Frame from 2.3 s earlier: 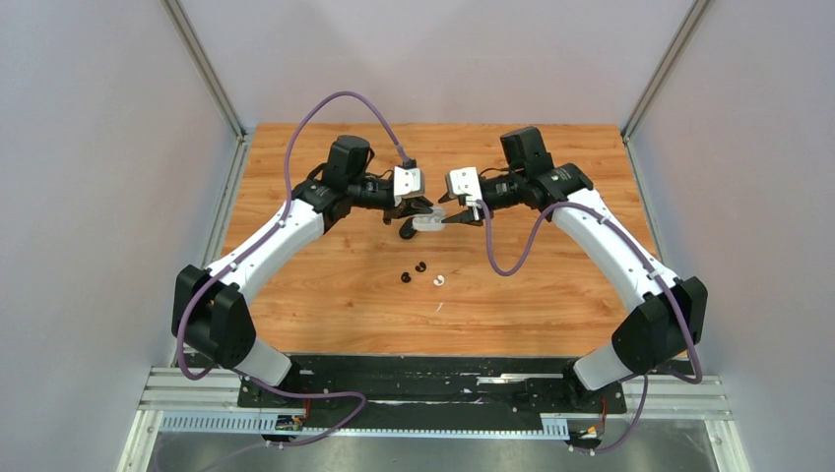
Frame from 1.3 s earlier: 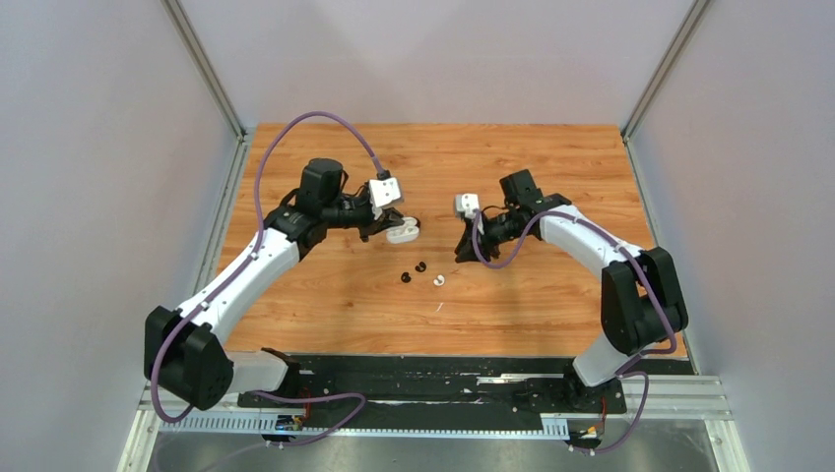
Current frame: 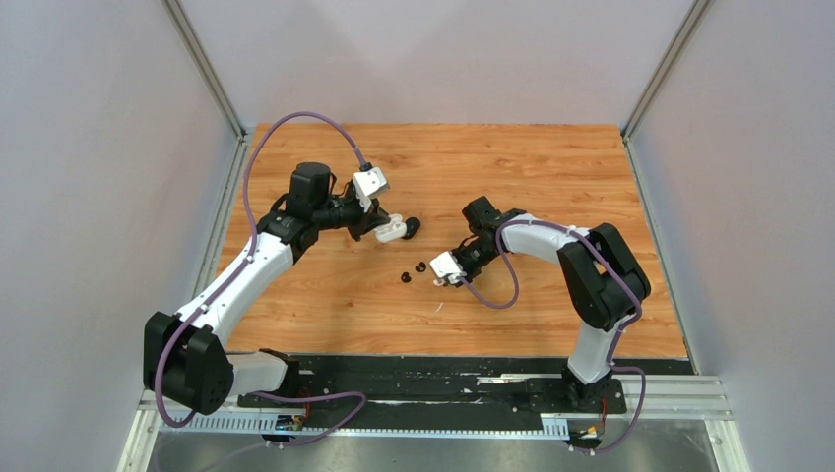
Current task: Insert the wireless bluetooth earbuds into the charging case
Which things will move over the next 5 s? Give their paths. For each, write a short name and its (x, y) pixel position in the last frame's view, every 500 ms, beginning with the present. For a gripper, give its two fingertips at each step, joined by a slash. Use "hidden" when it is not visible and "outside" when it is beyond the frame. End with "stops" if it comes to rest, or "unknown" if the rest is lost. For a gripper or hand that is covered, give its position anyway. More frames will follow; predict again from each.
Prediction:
white charging case: (390, 229) (390, 231) (390, 231) (390, 232) (392, 232) (395, 231) (412, 225) stops
white earbud: (438, 280) (437, 280) (436, 277) (433, 273) (432, 269) (436, 256) hidden hidden hidden hidden hidden
robot's left gripper: (388, 217)/(389, 218) (388, 219)/(388, 219) (388, 219)/(388, 219) (388, 220)/(389, 221) (389, 220)/(389, 221) (401, 217)/(401, 218) (421, 210)/(421, 211) stops
robot's right gripper: (444, 286)/(438, 278) (440, 286)/(435, 278) (438, 280)/(433, 274) (434, 273)/(431, 269) (433, 272)/(432, 271) (436, 232)/(435, 230) (420, 226)/(420, 223) stops

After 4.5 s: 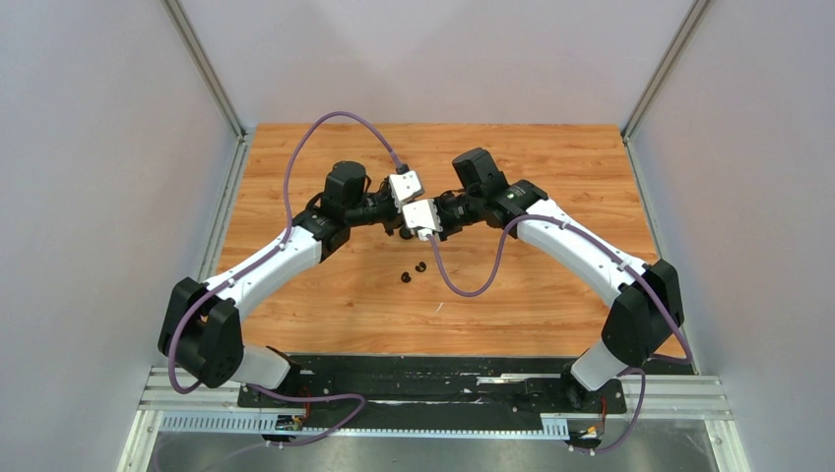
white charging case: (416, 223) (418, 224) (423, 223) (427, 221) (431, 217) (433, 209) (433, 205) (432, 203) (444, 204) (461, 213) (480, 242)
robot's left gripper: (425, 211)/(425, 211) (425, 212)/(425, 213) (427, 211)/(427, 211) (427, 211)/(428, 211) (431, 208)/(432, 208) (433, 196)/(433, 196) (431, 195)/(432, 196) (421, 157)/(434, 181) (436, 189)/(439, 208) (385, 156)/(407, 173) (363, 197)/(390, 206)
robot's right gripper: (418, 226)/(417, 223) (417, 228)/(415, 220) (424, 228)/(422, 214) (458, 225)/(464, 205) (442, 225)/(443, 209) (439, 220)/(439, 209) (438, 215)/(438, 212) (439, 214)/(439, 211) (440, 205)/(440, 203) (471, 222)/(474, 223) (482, 241)/(495, 248)

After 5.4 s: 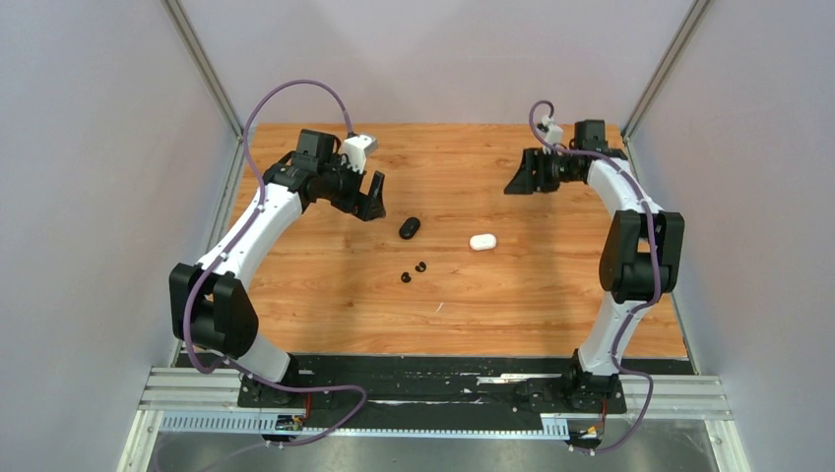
black charging case: (410, 228) (410, 228) (408, 227) (406, 227) (409, 231) (415, 231) (409, 196) (407, 183) (406, 184) (407, 188) (408, 192)
robot's left gripper: (358, 200)/(384, 213) (332, 208)/(360, 211) (333, 213)/(360, 215) (341, 215)/(365, 215) (348, 208)/(368, 208) (359, 207)/(375, 205) (396, 186)/(406, 191) (401, 180)/(406, 182) (401, 179)/(406, 182) (403, 180)/(405, 180) (406, 191)/(407, 193)
robot's right gripper: (504, 192)/(519, 191) (431, 223)/(426, 203) (421, 234)/(412, 211) (413, 239)/(404, 222) (415, 241)/(410, 227) (420, 240)/(418, 228) (409, 182)/(410, 166) (407, 192)/(407, 177) (404, 190)/(405, 175) (402, 189)/(403, 173) (419, 193)/(423, 164)

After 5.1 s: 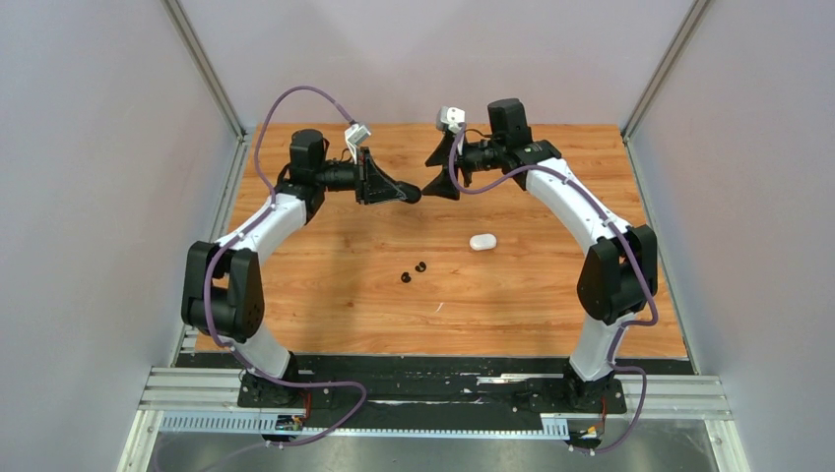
black charging case: (408, 193) (410, 199) (410, 195) (410, 189) (410, 189) (412, 192) (413, 186) (410, 180) (411, 180) stops
robot's right gripper: (422, 192)/(425, 166) (416, 193)/(415, 178) (414, 195)/(414, 183) (414, 189)/(414, 185) (414, 191)/(415, 182) (425, 166)/(428, 157) (422, 181)/(424, 164) (417, 184)/(418, 175) (420, 177)/(422, 169) stops

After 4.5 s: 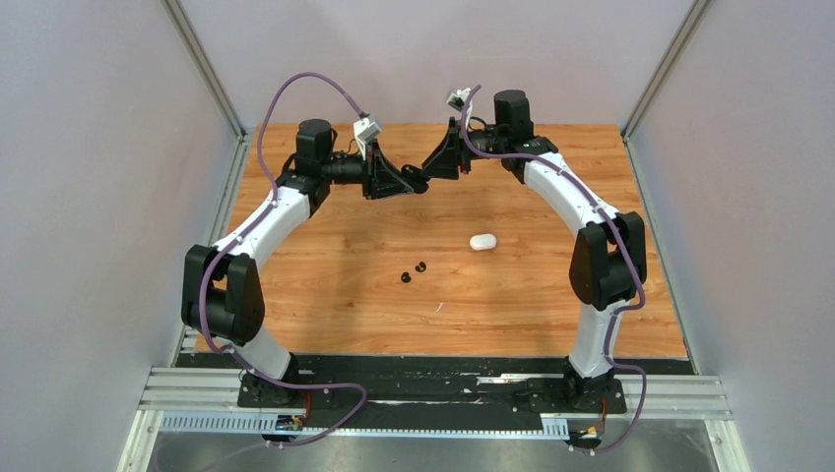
black charging case: (415, 179) (415, 176) (426, 179) (450, 196) (489, 192) (511, 189) (515, 188) (519, 184) stops
robot's left gripper: (412, 184)/(413, 189) (412, 180)/(414, 185) (390, 183)/(401, 194) (382, 219)/(390, 230) (401, 261)/(404, 269) (427, 259)/(429, 261) (429, 266)/(433, 270) (422, 268)/(429, 273) (423, 265)/(430, 270) (420, 261)/(429, 267) (419, 263)/(423, 266)
robot's right gripper: (422, 172)/(423, 165) (423, 172)/(423, 170) (431, 168)/(432, 166) (458, 197)/(458, 195) (505, 190)/(506, 188) (525, 187)/(527, 186) (529, 186)/(531, 185) (534, 183)/(536, 182) stops

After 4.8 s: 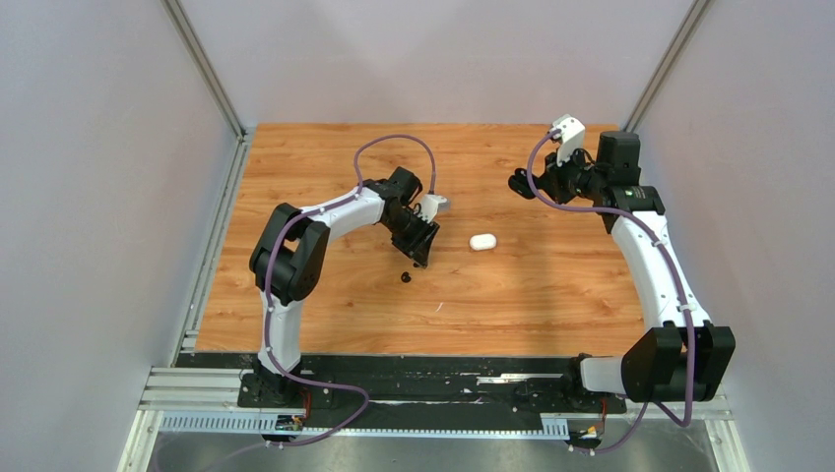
robot's left gripper: (419, 261)/(427, 267) (420, 262)/(421, 263) (422, 257)/(424, 259) (425, 266)/(429, 269) (422, 264)/(427, 268) (419, 263)/(424, 268) (420, 264)/(423, 267) (433, 272)/(435, 274) (426, 270)/(429, 273) (420, 262)/(424, 266) (420, 261)/(422, 262)

